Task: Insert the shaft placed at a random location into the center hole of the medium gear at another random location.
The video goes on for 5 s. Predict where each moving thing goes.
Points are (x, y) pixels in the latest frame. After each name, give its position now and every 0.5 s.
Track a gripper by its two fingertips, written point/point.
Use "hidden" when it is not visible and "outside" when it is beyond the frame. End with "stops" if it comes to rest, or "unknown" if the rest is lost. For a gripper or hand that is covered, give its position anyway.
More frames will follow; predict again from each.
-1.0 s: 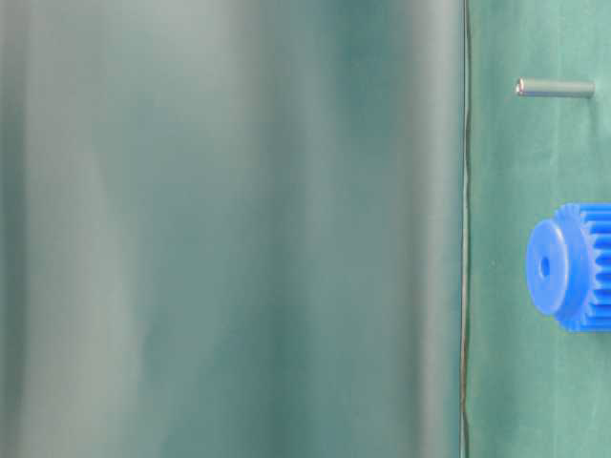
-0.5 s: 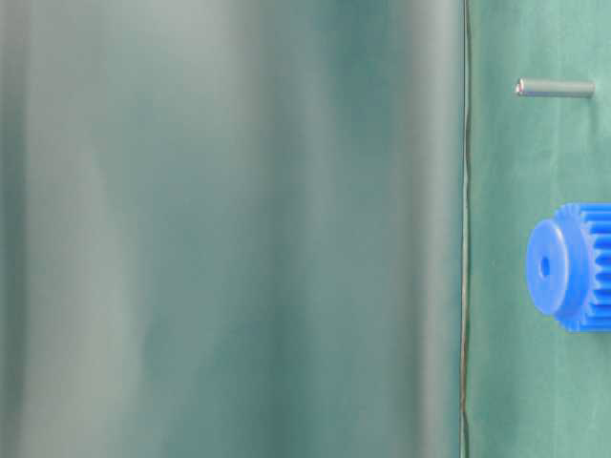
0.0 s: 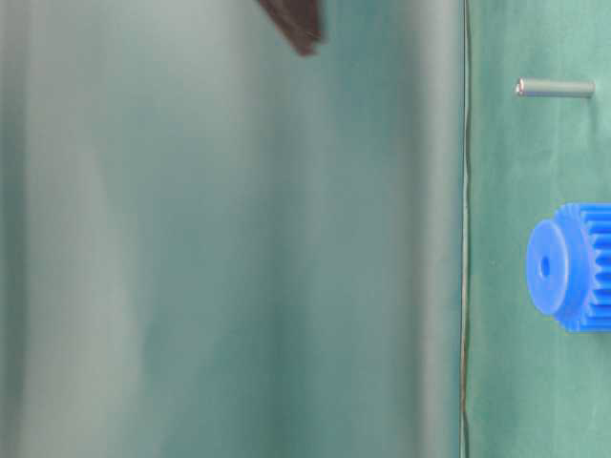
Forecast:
silver metal shaft: (555, 88) (555, 88) (554, 88) (553, 88) (552, 88) (505, 99) (460, 120) (460, 177) (460, 235) (458, 273) (471, 273)
black robot gripper: (307, 52)/(319, 40) (452, 93)/(429, 90) (477, 94)/(459, 91) (502, 95)/(490, 92) (522, 96)/(513, 94) (471, 107)/(464, 104) (427, 128)/(422, 125) (426, 186)/(422, 183) (425, 244)/(421, 240) (423, 284)/(419, 278) (436, 284)/(432, 278)

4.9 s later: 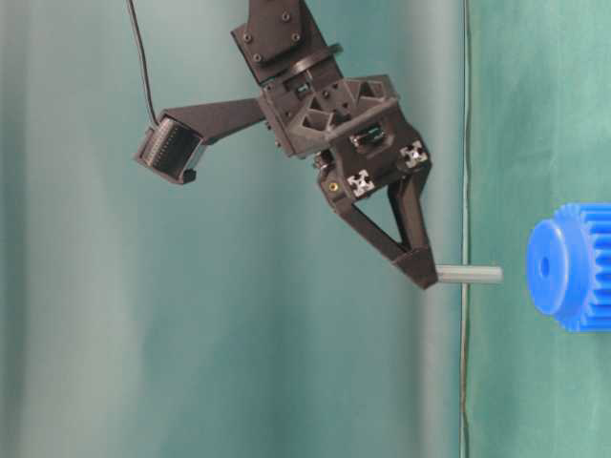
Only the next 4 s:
silver metal shaft: (464, 274) (500, 270) (513, 269) (533, 268) (559, 268) (568, 267) stops
black robot gripper: (429, 284)/(425, 279) (466, 281)/(461, 277) (479, 281)/(474, 276) (499, 281)/(494, 276) (528, 281)/(522, 276) (538, 281)/(533, 276) (541, 281)/(529, 274) (496, 277)/(484, 267) (420, 271)/(414, 256)

